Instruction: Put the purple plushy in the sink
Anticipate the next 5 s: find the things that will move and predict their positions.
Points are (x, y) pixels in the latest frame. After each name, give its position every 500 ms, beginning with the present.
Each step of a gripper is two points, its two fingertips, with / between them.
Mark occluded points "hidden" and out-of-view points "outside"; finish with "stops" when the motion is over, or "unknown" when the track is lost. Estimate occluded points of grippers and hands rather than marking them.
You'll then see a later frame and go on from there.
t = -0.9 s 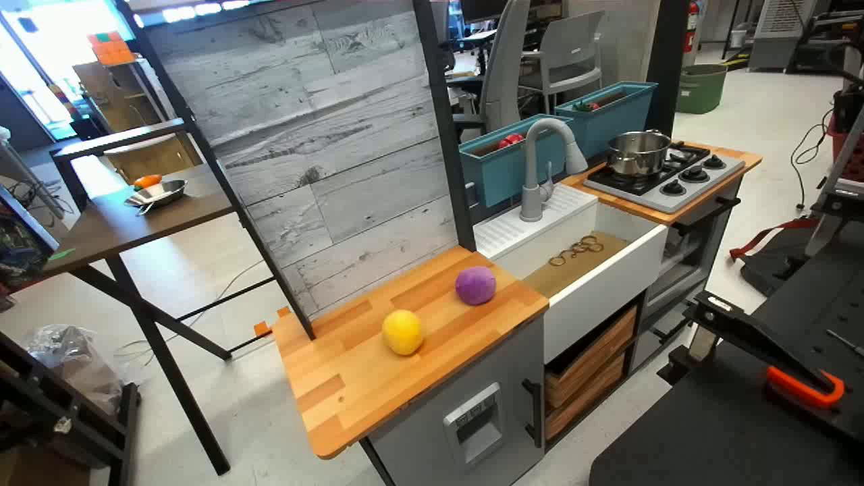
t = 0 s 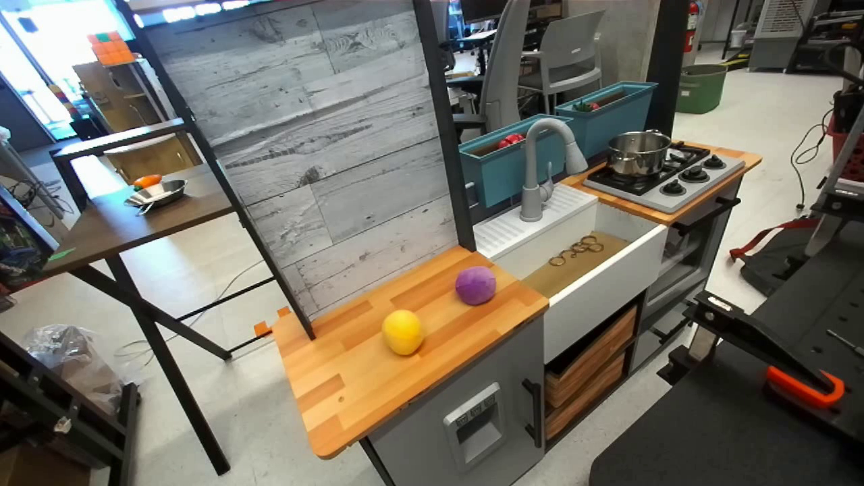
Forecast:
purple plushy: (475, 285) (475, 285) (475, 285) (475, 285) (475, 285) (473, 285) (471, 286) (483, 278) (510, 261) (538, 245) (557, 246)
gripper: outside outside (788, 50)/(737, 83) (651, 163)/(591, 200) (565, 212)/(512, 242) (513, 253)/(461, 273) (500, 271)/(451, 288) (488, 285)/(459, 296) (487, 269)/(474, 274) (535, 242)/(522, 247) (593, 257)/(579, 261)

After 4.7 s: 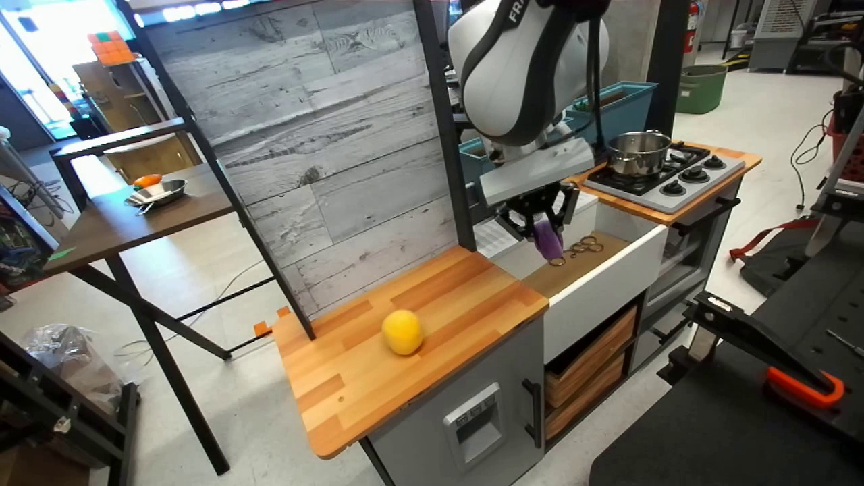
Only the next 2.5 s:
purple plushy: (547, 239) (562, 250) (573, 260) (557, 266) (542, 273) (529, 278)
gripper: (558, 245)/(545, 249) (600, 267)/(586, 271) (582, 265)/(569, 268) (567, 287)/(555, 289) (556, 277)/(529, 283) (545, 238)/(500, 253)

